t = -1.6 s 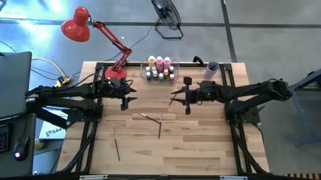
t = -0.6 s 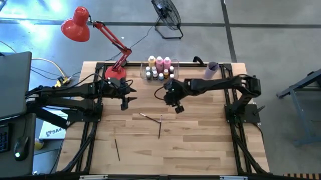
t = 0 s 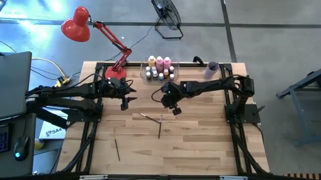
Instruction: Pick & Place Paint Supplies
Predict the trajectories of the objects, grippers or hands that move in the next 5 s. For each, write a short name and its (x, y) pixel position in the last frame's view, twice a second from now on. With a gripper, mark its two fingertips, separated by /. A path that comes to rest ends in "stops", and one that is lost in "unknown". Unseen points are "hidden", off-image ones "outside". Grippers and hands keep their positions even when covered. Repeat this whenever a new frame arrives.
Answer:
robot's right gripper: (164, 107)/(163, 104) (165, 108)/(163, 105) (167, 109)/(165, 106) (168, 111)/(166, 109) (167, 110)/(167, 109) (167, 107)/(167, 107) (167, 102)/(167, 102) (170, 104)/(170, 104) (169, 107)/(167, 104) (169, 108)/(167, 105) (171, 107)/(170, 107)

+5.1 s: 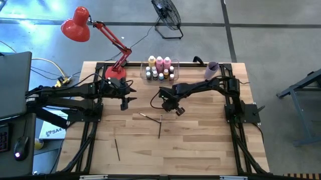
robot's right gripper: (171, 108)/(171, 107) (168, 104)/(168, 104) (167, 101)/(167, 101) (168, 97)/(168, 97) (169, 95)/(169, 95) (170, 100)/(170, 100) (164, 97)/(164, 97) (168, 101)/(168, 101) (167, 105)/(167, 104) (168, 104)/(166, 102) (169, 106)/(168, 104)

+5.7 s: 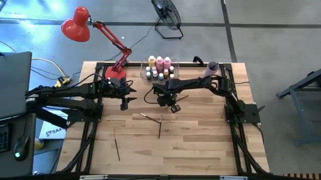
thin dark paintbrush: (178, 100) (177, 94) (184, 78) hidden hidden hidden hidden hidden hidden hidden hidden
robot's right gripper: (168, 105)/(168, 105) (167, 98)/(167, 98) (170, 78)/(170, 78) (180, 63)/(180, 63) (196, 58)/(196, 58) (212, 54)/(212, 54) (214, 51)/(214, 51) (213, 52)/(213, 52) (213, 52)/(213, 52) (211, 52)/(215, 52) (205, 52)/(209, 50)

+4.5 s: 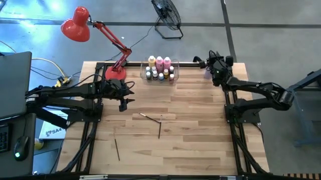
robot's left gripper: (134, 94)/(135, 100) (134, 94)/(135, 100) (134, 94)/(135, 100) (134, 94)/(135, 100) (134, 94)/(135, 100) (134, 94)/(135, 100) (136, 96)/(136, 102) (141, 96)/(140, 102) (144, 103)/(142, 109) (142, 109)/(139, 114) (141, 110)/(138, 116)
robot's right gripper: (211, 52)/(215, 52) (205, 52)/(209, 50) (198, 62)/(200, 60) (186, 84)/(187, 83) (184, 92)/(184, 91) (180, 101)/(180, 101) stops

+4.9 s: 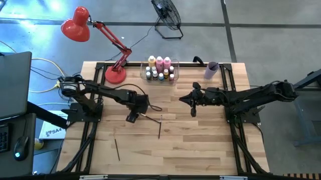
black paintbrush with silver ferrule: (149, 118) (149, 118) (151, 115) (153, 110) (155, 96) (160, 90) (161, 90) (161, 91) (161, 92) (160, 93) (161, 96)
black paintbrush with silver ferrule: (160, 127) (160, 127) (164, 127) (171, 130) (174, 131) stops
robot's left gripper: (141, 110)/(139, 115) (141, 110)/(139, 115) (141, 112)/(141, 113) (142, 108)/(142, 108) (145, 94)/(145, 94) (149, 92)/(149, 92) (149, 94)/(149, 94) (149, 95)/(149, 95) (150, 96)/(150, 96) (149, 97)/(149, 97) (150, 101)/(150, 101)
robot's right gripper: (179, 99)/(179, 99) (179, 99)/(179, 99) (179, 99)/(179, 99) (179, 99)/(179, 99) (179, 96)/(179, 96) (178, 97)/(178, 97) (164, 100)/(164, 99) (162, 100)/(163, 96) (158, 101)/(159, 97) (155, 99)/(156, 95) (156, 97)/(156, 95)

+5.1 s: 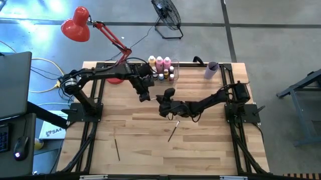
black paintbrush with silver ferrule: (161, 97) (162, 98) (162, 98) (167, 94) (174, 91) (189, 84) (203, 77) (201, 79) (191, 89) (184, 93) (177, 95)
robot's left gripper: (150, 100)/(150, 100) (150, 99)/(150, 99) (151, 98)/(151, 100) (147, 96)/(147, 99) (144, 94)/(144, 97) (137, 87)/(137, 92) (132, 92)/(132, 96) (134, 91)/(134, 96) (152, 83)/(152, 87) (163, 86)/(162, 91) (163, 84)/(162, 93)
robot's right gripper: (156, 98)/(156, 96) (156, 98)/(156, 98) (156, 98)/(156, 97) (161, 93)/(161, 93) (168, 90)/(169, 89) (178, 84)/(178, 84) (200, 72)/(200, 72) (197, 71)/(197, 70) (187, 85)/(188, 85) (175, 90)/(175, 90) (170, 91)/(170, 91)

